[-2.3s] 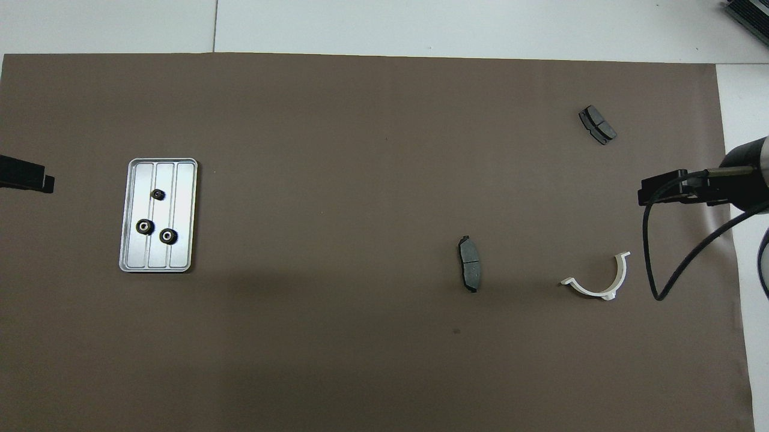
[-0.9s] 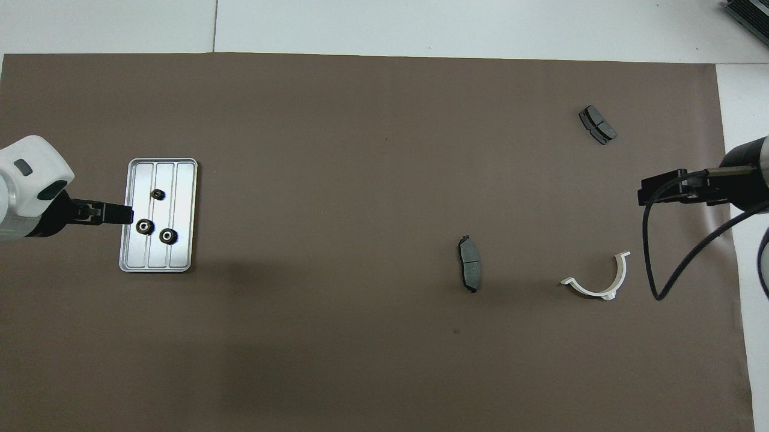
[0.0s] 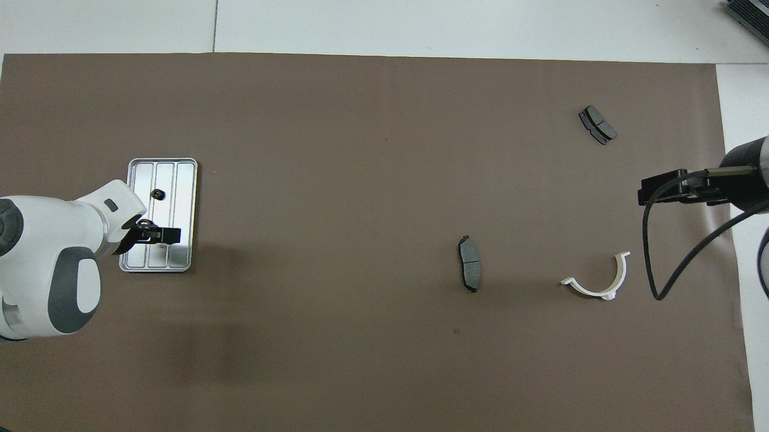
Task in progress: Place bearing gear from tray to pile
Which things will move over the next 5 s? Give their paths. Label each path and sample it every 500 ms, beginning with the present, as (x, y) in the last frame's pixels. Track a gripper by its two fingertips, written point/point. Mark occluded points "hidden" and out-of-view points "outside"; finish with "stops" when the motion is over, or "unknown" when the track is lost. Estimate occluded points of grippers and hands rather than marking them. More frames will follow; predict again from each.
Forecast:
black bearing gear: (168, 236) (168, 236) (168, 236) (168, 236) (168, 236) (167, 228) (211, 207) hidden hidden hidden (395, 215)
robot's left gripper: (172, 233)/(128, 231) (183, 232)/(148, 230) (184, 232)/(150, 231) (182, 233)/(151, 232) (183, 236)/(154, 235) (172, 230)/(156, 229) (209, 207)/(192, 205) (327, 209)/(311, 208) (384, 201)/(369, 200) (404, 212)/(389, 210) (413, 204)/(371, 201)
robot's right gripper: (708, 197)/(644, 197) (708, 197)/(644, 197) (708, 197)/(644, 197) (708, 197)/(644, 197) (708, 197)/(644, 197) (709, 197)/(644, 197) (709, 197)/(645, 197) (711, 198)/(647, 197) (712, 194)/(647, 194) (696, 192)/(632, 193) (638, 177)/(581, 179)

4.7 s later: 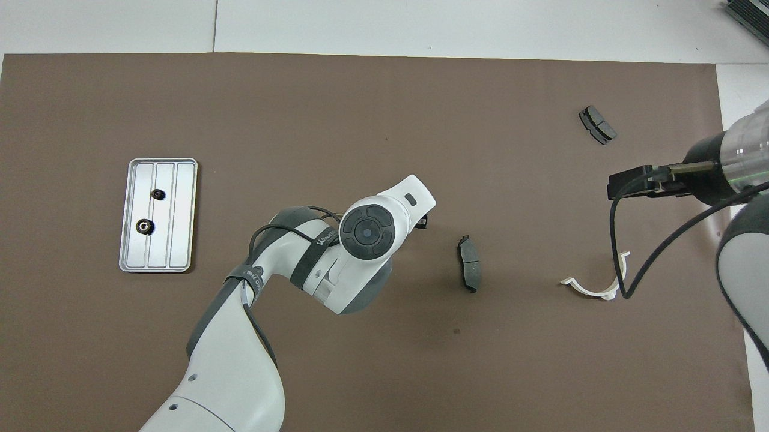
black bearing gear: (144, 226) (144, 226) hidden (144, 226) (144, 226) (144, 226) (144, 226) (149, 221) (167, 204) (261, 189) hidden
robot's left gripper: (407, 214)/(381, 211) (390, 194)/(347, 193) (293, 186)/(245, 188) (188, 186)/(140, 188) (142, 204)/(97, 205) (156, 225)/(124, 227) (159, 225)/(130, 227) (150, 220)/(134, 219) (165, 201)/(149, 199) (264, 185)/(247, 183) (361, 194)/(346, 193)
robot's right gripper: (675, 189)/(612, 191) (600, 177)/(551, 178) (486, 181)/(446, 179) (427, 194)/(393, 192) (413, 193)/(383, 192) (414, 195)/(385, 195) (413, 211)/(385, 212) (412, 213)/(388, 214) (407, 213)/(392, 213) (425, 191)/(410, 191) (501, 164)/(487, 166)

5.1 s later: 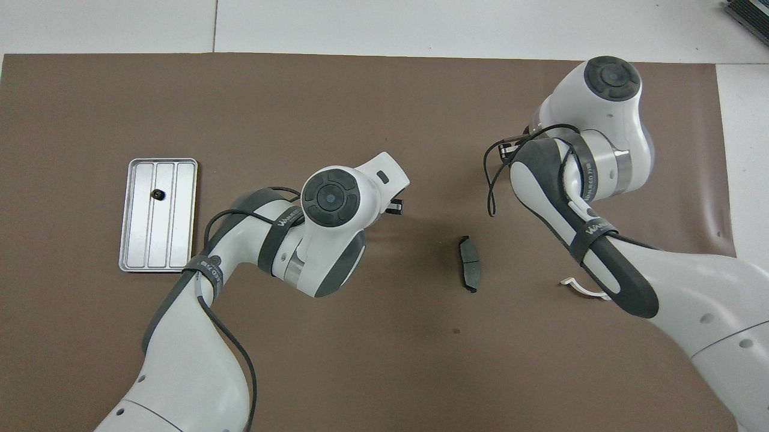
small black bearing gear: (157, 193) (157, 193) (157, 193) hidden (157, 193) (157, 193) (157, 193) (157, 193) (153, 177) (172, 166) (278, 182)
robot's left gripper: (378, 203)/(363, 201) (402, 209)/(382, 206) (397, 203)/(355, 198) (301, 178)/(256, 182) (193, 160)/(148, 166) (167, 176)/(125, 180) (169, 191)/(142, 194) (160, 190)/(149, 190) (159, 178)/(148, 179) (162, 164)/(150, 164) (264, 176)/(252, 176)
robot's right gripper: (525, 161)/(510, 163) (578, 168)/(563, 170) (588, 186)/(571, 187) (589, 180)/(555, 185) (501, 182)/(467, 183) (424, 203)/(393, 202) (405, 210)/(375, 209) (405, 213)/(379, 212) (400, 212)/(385, 212) (407, 207)/(392, 207) (471, 181)/(456, 183)

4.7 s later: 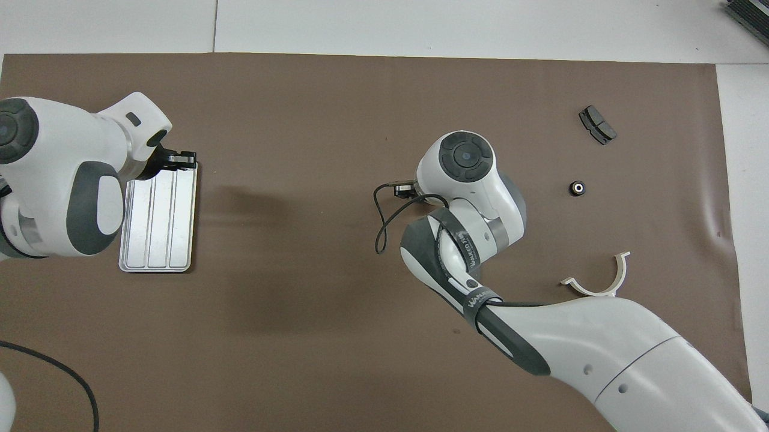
small black bearing gear: (184, 161) (351, 199) hidden hidden hidden (405, 223) (405, 223) (405, 223) hidden hidden hidden
robot's left gripper: (192, 163)/(181, 163) (335, 198)/(323, 198) (393, 213)/(383, 212) (411, 224)/(394, 222) (409, 210)/(366, 208) (317, 207)/(268, 205) (187, 200)/(130, 194) (92, 173)/(22, 166) (54, 172)/outside (57, 189)/outside (55, 189)/outside
robot's right gripper: (433, 194)/(417, 194) (495, 176)/(480, 179) (553, 162)/(539, 167) (562, 161)/(547, 166) (571, 157)/(538, 168) (523, 161)/(493, 168) (444, 185)/(414, 187) (420, 205)/(391, 204) (418, 218)/(393, 218) (410, 219)/(399, 219) (412, 217)/(402, 217)

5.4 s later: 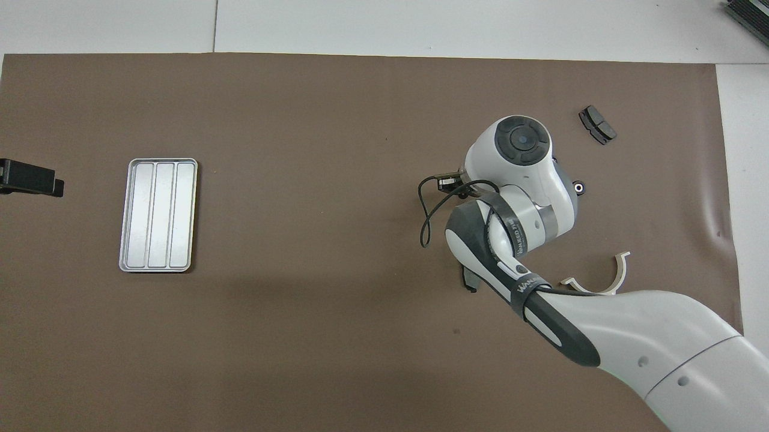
robot's right gripper: (468, 189)/(458, 190) (523, 185)/(513, 187) (551, 202)/(541, 204) (566, 196)/(534, 202) (584, 172)/(542, 179) (650, 168)/(596, 173) (687, 191)/(624, 193) (706, 194)/(644, 189) (717, 192)/(653, 186) stops

